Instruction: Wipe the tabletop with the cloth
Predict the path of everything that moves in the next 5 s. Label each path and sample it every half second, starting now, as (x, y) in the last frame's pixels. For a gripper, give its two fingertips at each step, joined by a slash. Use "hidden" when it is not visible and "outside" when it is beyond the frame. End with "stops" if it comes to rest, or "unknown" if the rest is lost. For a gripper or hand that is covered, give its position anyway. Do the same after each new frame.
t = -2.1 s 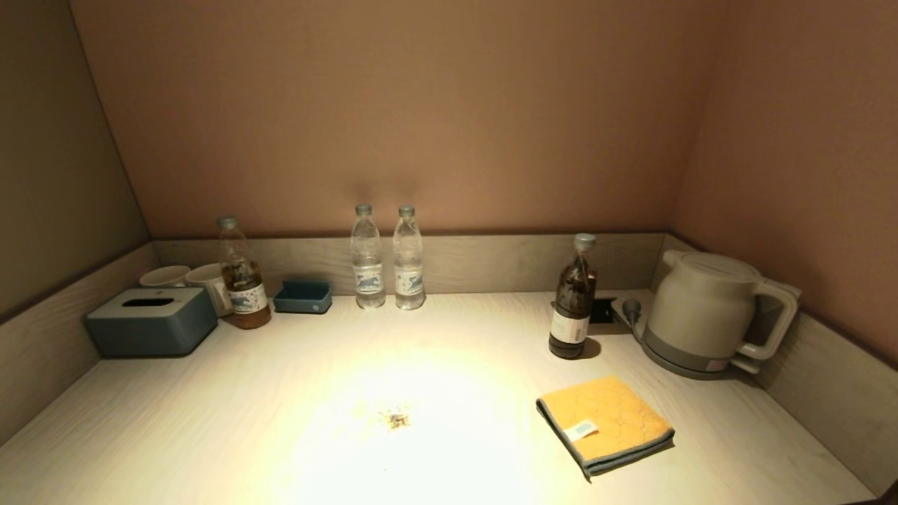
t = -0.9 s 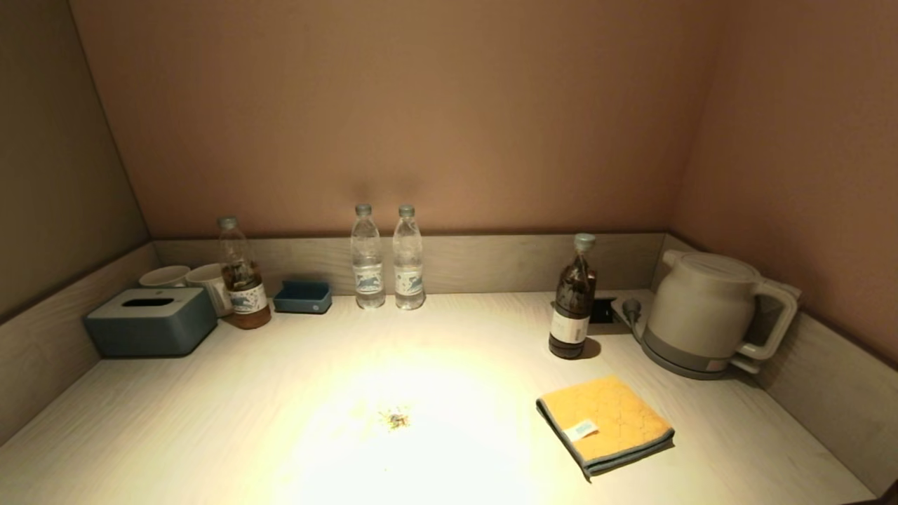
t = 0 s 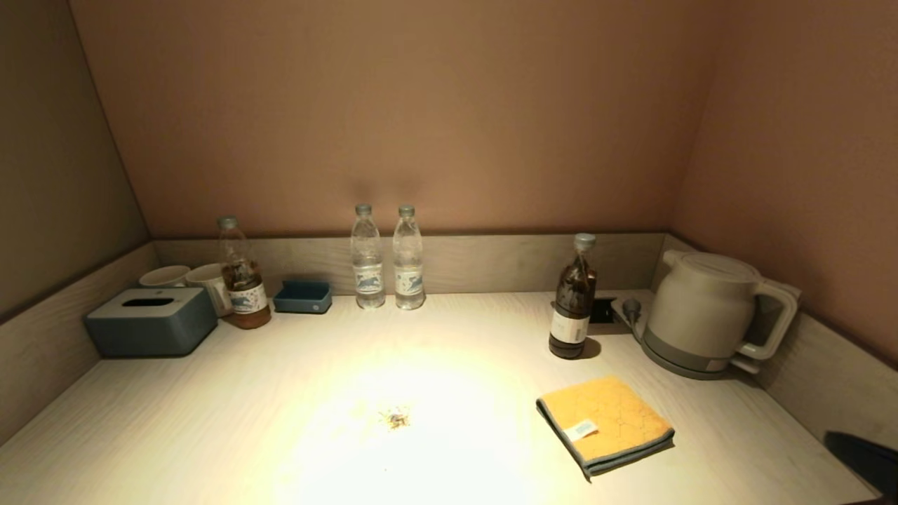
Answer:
robot's right gripper: (823, 425)/(824, 425) (665, 315)/(665, 315) (629, 366)/(629, 366) (630, 410)/(630, 410) (619, 428)/(623, 428) (595, 431)/(636, 428) (587, 429)/(644, 424) (590, 416)/(655, 409) (584, 421)/(650, 412) (578, 428)/(644, 417) (576, 430)/(641, 420)

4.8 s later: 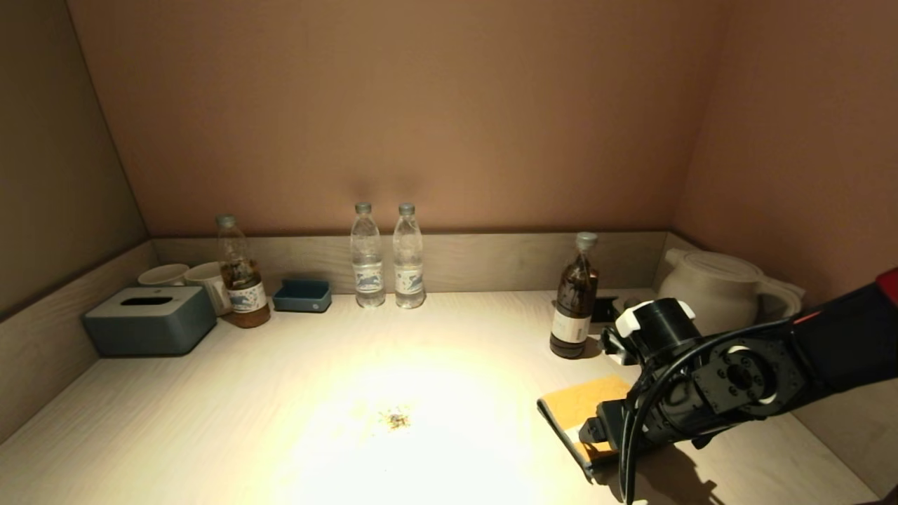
orange cloth with gray edging: (605, 424) (605, 424) (602, 420) (601, 418) (600, 418) (575, 397) (523, 364) (461, 343) (389, 351) (362, 374) (360, 381)
robot's right gripper: (577, 429)/(642, 419) (574, 433)/(639, 423) (583, 430)/(626, 423) (600, 428)/(608, 427) (600, 426)/(608, 425) (579, 399)/(587, 397) (532, 360)/(540, 358) (473, 348)/(481, 344) (397, 353)/(405, 349) (369, 372)/(376, 367) (371, 381)/(379, 377)

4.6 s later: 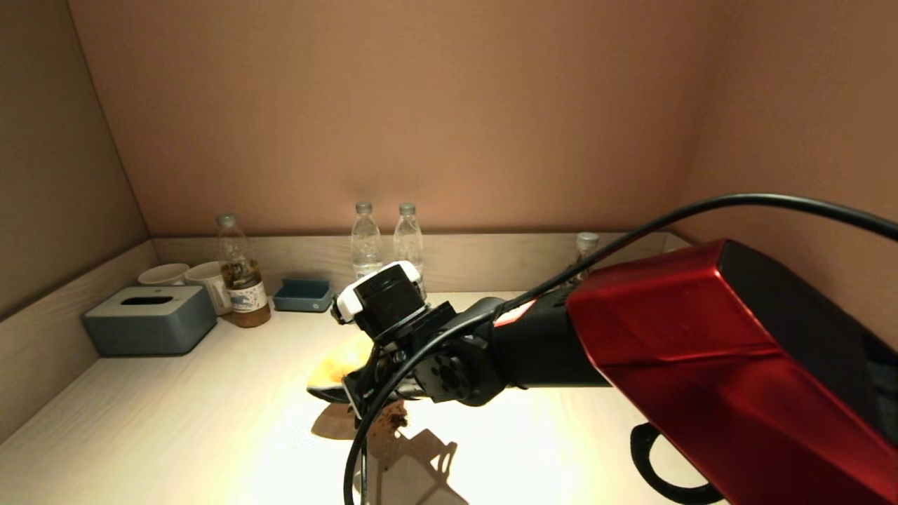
orange cloth with gray edging: (358, 379) (360, 382) (363, 385) (365, 389) (362, 389) (360, 390) (354, 391) (349, 393) (348, 402) (347, 425) (361, 442)
robot's right gripper: (368, 373)/(376, 369) (372, 382)/(379, 377) (374, 384)/(382, 379) (375, 384)/(383, 380) (376, 387)/(383, 383) (376, 397)/(384, 392) (359, 378)/(366, 374) (358, 393)/(365, 389) (354, 404)/(361, 400) (357, 426)/(364, 420) (383, 445)/(390, 439)

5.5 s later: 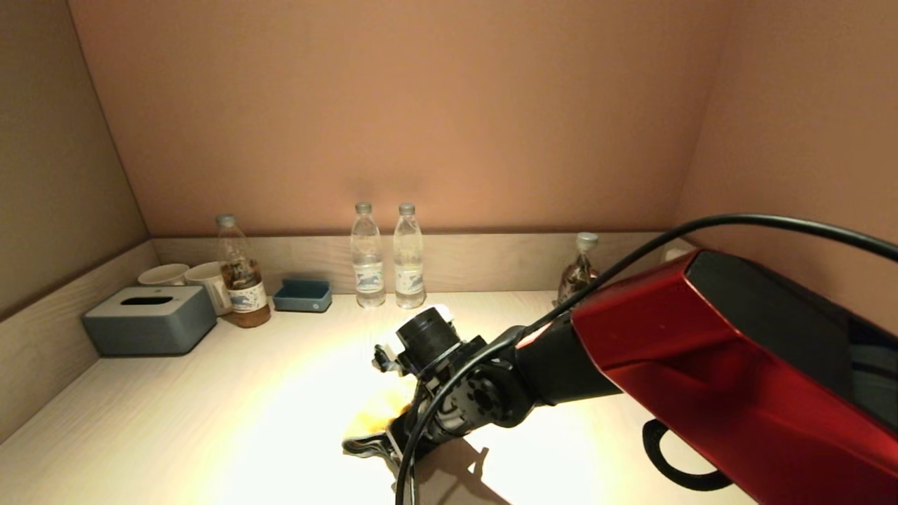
orange cloth with gray edging: (393, 431) (410, 411) (417, 386) (439, 362) (483, 358) (483, 358) (469, 366) (450, 384) (434, 401) (426, 415) (418, 429)
robot's right gripper: (407, 426)/(414, 422) (422, 407)/(429, 403) (427, 372)/(434, 368) (462, 350)/(469, 348) (487, 351)/(494, 349) (485, 354)/(491, 352) (467, 364)/(474, 362) (448, 382)/(454, 379) (437, 407)/(443, 404) (430, 418)/(437, 414) (424, 422)/(431, 418)

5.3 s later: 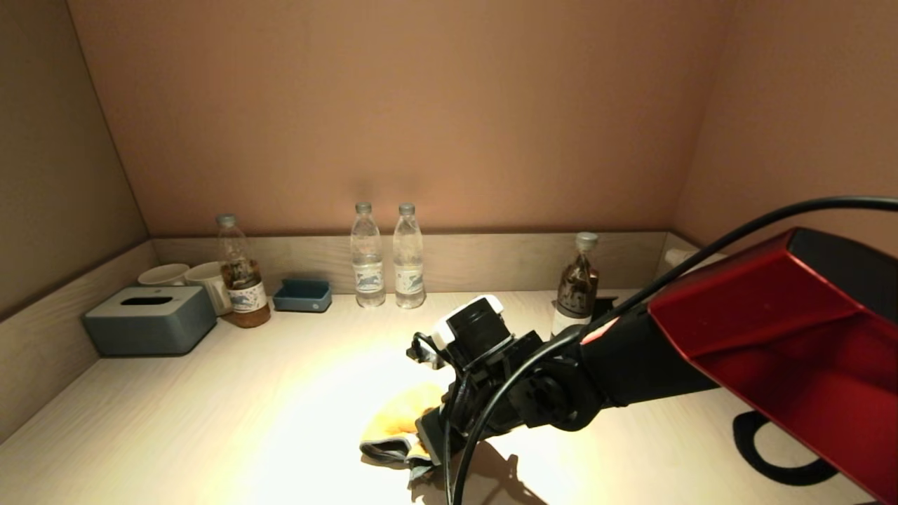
orange cloth with gray edging: (414, 436) (405, 419) (397, 402) (399, 394) (423, 406) (446, 417) (415, 451) (382, 457) (370, 427) (394, 415) (418, 429)
robot's right gripper: (421, 427)/(428, 423) (416, 428)/(423, 424) (388, 388)/(395, 385) (417, 396)/(423, 393) (444, 420)/(450, 416) (456, 435)/(462, 431) (434, 454)/(441, 448) (389, 458)/(396, 452) (385, 421)/(392, 417) (412, 420)/(418, 417) (435, 439)/(442, 435)

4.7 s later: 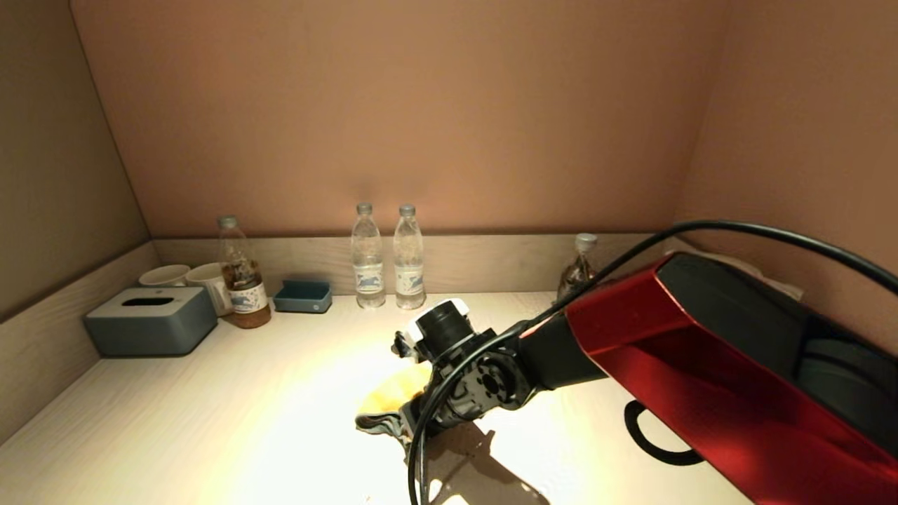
orange cloth with gray edging: (406, 410) (425, 446) (396, 490) (363, 483) (353, 466) (354, 444) (354, 435) (346, 453) (333, 457) (319, 462) (310, 490)
robot's right gripper: (422, 424)/(428, 420) (437, 448)/(444, 444) (409, 483)/(416, 476) (377, 485)/(385, 477) (356, 415)/(364, 410) (365, 419)/(372, 415) (368, 448)/(375, 443) (361, 465)/(369, 460) (349, 441)/(357, 436) (330, 451)/(339, 444) (327, 488)/(336, 479)

